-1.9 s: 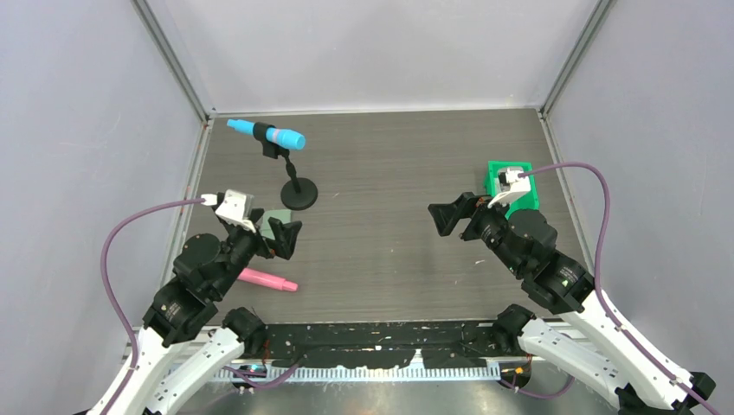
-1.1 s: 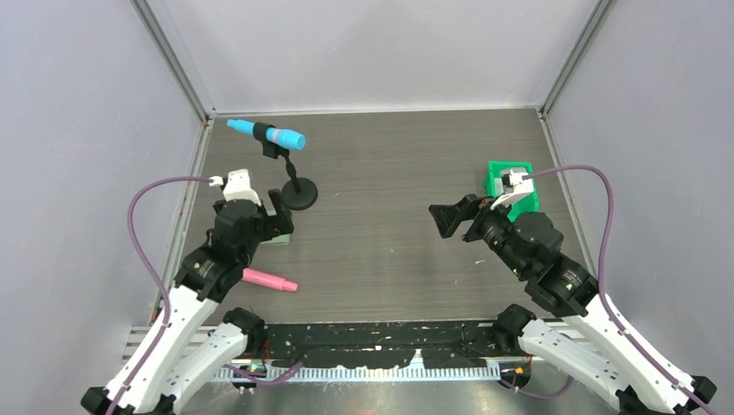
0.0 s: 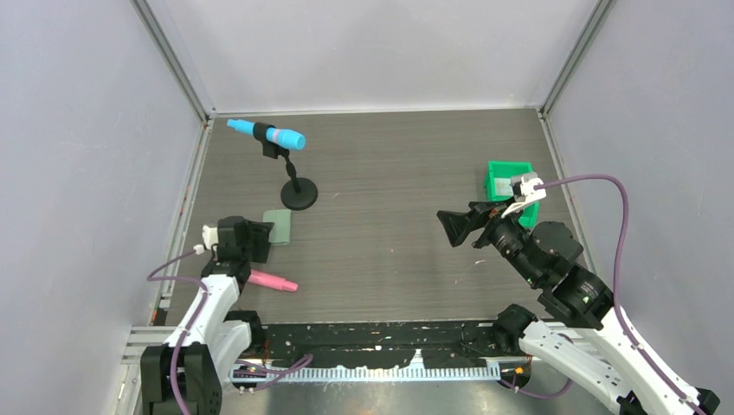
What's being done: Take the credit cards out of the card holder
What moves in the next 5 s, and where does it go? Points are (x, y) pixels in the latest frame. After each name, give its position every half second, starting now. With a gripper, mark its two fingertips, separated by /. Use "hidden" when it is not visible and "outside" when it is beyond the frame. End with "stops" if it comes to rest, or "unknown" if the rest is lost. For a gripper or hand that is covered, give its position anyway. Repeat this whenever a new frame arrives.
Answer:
grey-green card holder: (276, 226) (276, 226) (276, 224) (275, 230) (281, 237) (331, 247) (377, 268) stops
robot's left gripper: (268, 242)/(270, 224) (268, 248)/(268, 231) (271, 244)/(271, 231) (269, 241)/(269, 240) (271, 246)/(271, 245) (321, 243)/(321, 243) (364, 262)/(365, 262) (349, 253)/(361, 251) (320, 242)/(333, 241) (309, 253)/(324, 251) (309, 257)/(324, 255)
robot's right gripper: (438, 211)/(468, 202) (439, 210)/(470, 201) (440, 210)/(471, 201) (445, 210)/(476, 202) (448, 212)/(479, 204) (445, 221)/(476, 214) (427, 241)/(451, 233) (408, 254)/(422, 249) (387, 262)/(398, 254) (370, 265)/(379, 256) (372, 268)/(379, 261)

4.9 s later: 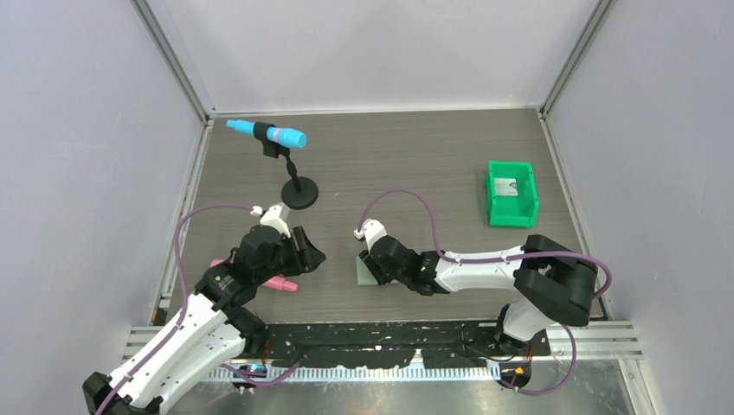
robot's left gripper: (309, 257)/(324, 255) (311, 259)/(325, 257) (316, 262)/(330, 260) (326, 264)/(344, 259) (337, 265)/(354, 260) (341, 268)/(355, 263) (345, 267)/(357, 264) (355, 268)/(366, 265) (366, 261)/(377, 260) (357, 261)/(373, 261) (363, 260)/(378, 260)
robot's right gripper: (371, 268)/(379, 261) (375, 261)/(375, 261) (376, 266)/(377, 265) (380, 261)/(380, 260) (382, 264)/(383, 264) (410, 258)/(411, 258) (420, 265)/(421, 265) stops

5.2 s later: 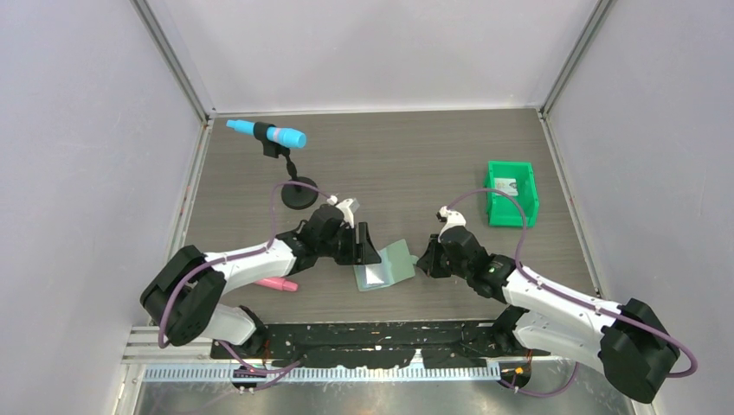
robot's left gripper: (366, 259)/(380, 259) (380, 257)/(392, 257) (395, 245)/(408, 244) (397, 246)/(409, 244) (366, 221)/(380, 218) (348, 256)/(362, 254) (362, 255)/(376, 253) (377, 251)/(389, 249) (397, 246)/(408, 245) (397, 248)/(408, 246) (364, 229)/(377, 227)
robot's right gripper: (419, 264)/(420, 264) (419, 264)/(428, 263) (409, 259)/(415, 258) (396, 261)/(401, 259) (389, 269)/(393, 268) (394, 265)/(398, 265) (400, 268)/(404, 267) (402, 270)/(406, 269) (401, 262)/(406, 261) (390, 267)/(394, 267) (388, 274)/(392, 273)

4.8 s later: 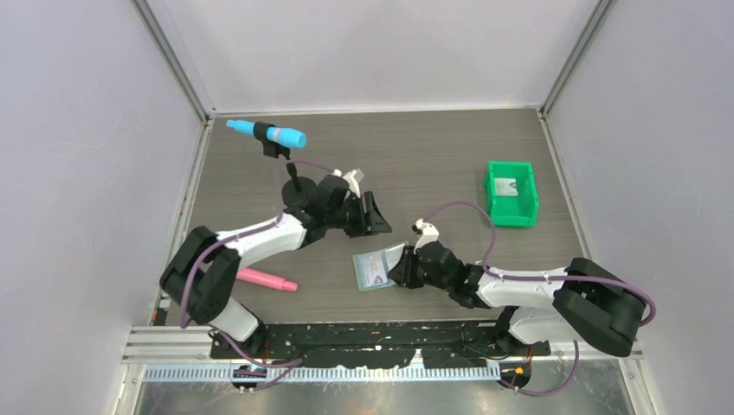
white credit card: (373, 269) (373, 269) (373, 269) (373, 269) (374, 268) (375, 267) (376, 267) (378, 267) (386, 266) (396, 265) (398, 265)
robot's left gripper: (378, 232)/(390, 229) (350, 260)/(358, 258) (357, 266)/(365, 265) (359, 268)/(364, 268) (362, 268)/(363, 268) (362, 268)/(362, 268) (362, 268)/(362, 268) (363, 268)/(364, 268) (363, 268)/(364, 268) (359, 270)/(365, 269) (362, 258)/(372, 258)
robot's right gripper: (389, 274)/(393, 273) (388, 271)/(392, 271) (384, 274)/(388, 273) (383, 272)/(386, 272) (382, 271)/(386, 270) (382, 270)/(387, 270) (385, 270)/(386, 270) (390, 268)/(391, 268) (399, 266)/(400, 266) (412, 261)/(412, 261) (414, 259)/(415, 259)

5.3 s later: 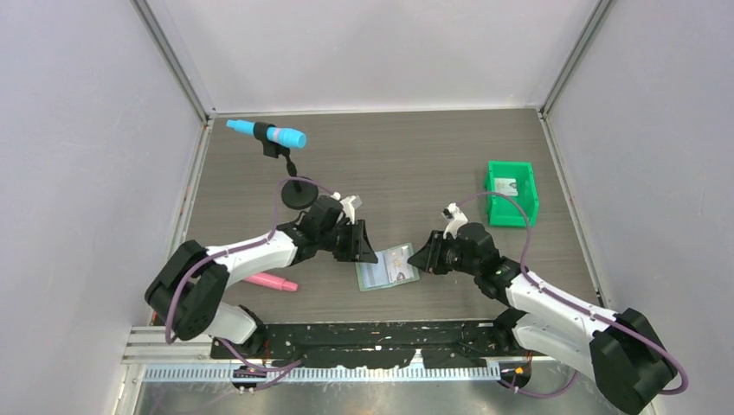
robot's left gripper: (369, 260)/(377, 260) (373, 265)/(381, 265) (375, 264)/(381, 264) (377, 265)/(382, 264) (378, 265)/(381, 265) (380, 266)/(380, 266) (381, 269)/(381, 269) (378, 271)/(383, 270) (388, 266)/(388, 265) (378, 266)/(380, 265) (374, 267)/(375, 267)
robot's right gripper: (409, 260)/(413, 260) (403, 262)/(412, 262) (400, 262)/(408, 262) (395, 263)/(401, 263) (392, 263)/(397, 264) (391, 261)/(396, 263) (394, 264)/(395, 264) (391, 261)/(391, 261) (388, 259)/(390, 260) (392, 262)/(398, 263) (388, 262)/(397, 263)

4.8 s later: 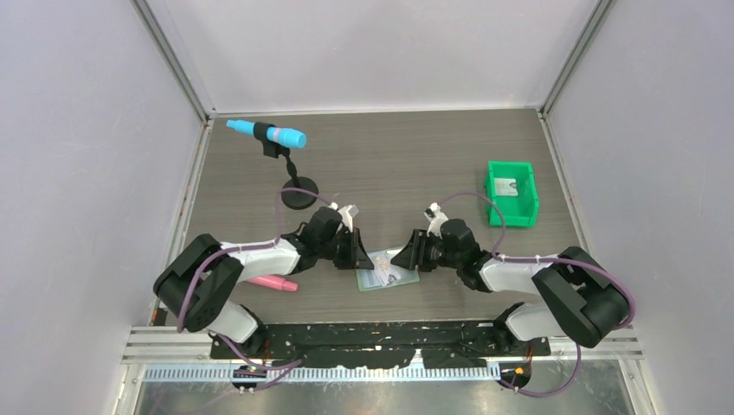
white credit card: (385, 268) (388, 267) (392, 255) (390, 264) (384, 270) (386, 252) (390, 230) (417, 203) (454, 170) (498, 172) (517, 175)
robot's left gripper: (372, 266)/(373, 266) (375, 267)/(376, 267) (364, 265)/(370, 265) (364, 246)/(376, 250) (371, 261)/(376, 263) (377, 249)/(377, 249) (380, 227)/(381, 227) (376, 220)/(377, 220) (357, 231)/(377, 230) (332, 230)/(359, 238) (318, 236)/(347, 250)
robot's right gripper: (391, 261)/(399, 261) (389, 262)/(395, 262) (397, 249)/(398, 249) (391, 257)/(392, 257) (387, 263)/(387, 262) (391, 244)/(403, 236) (399, 231)/(408, 230) (403, 224)/(403, 224) (448, 173)/(449, 173) (515, 171)/(516, 171) (525, 179)/(526, 180)

